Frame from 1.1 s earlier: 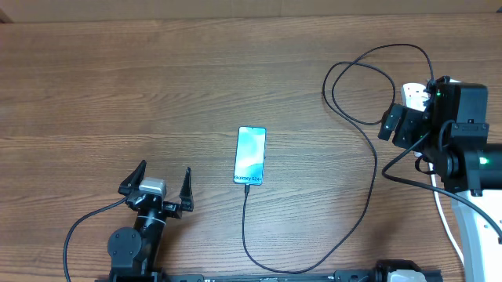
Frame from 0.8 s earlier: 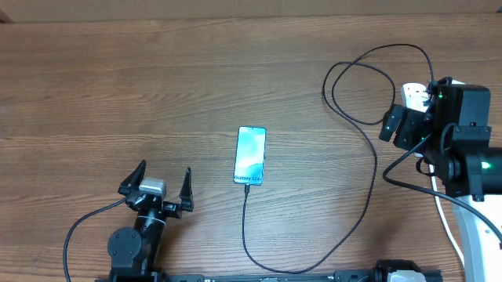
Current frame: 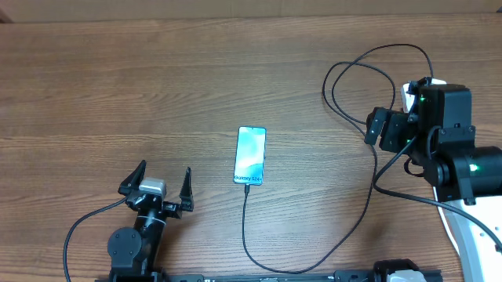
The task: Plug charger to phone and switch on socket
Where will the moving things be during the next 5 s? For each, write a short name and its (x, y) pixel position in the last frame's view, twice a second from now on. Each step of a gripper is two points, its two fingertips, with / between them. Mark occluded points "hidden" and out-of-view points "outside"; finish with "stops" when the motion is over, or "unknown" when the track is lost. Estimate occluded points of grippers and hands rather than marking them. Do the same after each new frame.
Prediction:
robot's right gripper: (371, 119)/(416, 128) (374, 120)/(420, 128) (354, 101)/(395, 105) (333, 121)/(371, 120) (341, 101)/(381, 99) (347, 99)/(389, 96) (349, 122)/(390, 117) (354, 140)/(394, 132) (352, 152)/(391, 145) (346, 161)/(382, 157) (350, 160)/(389, 156)

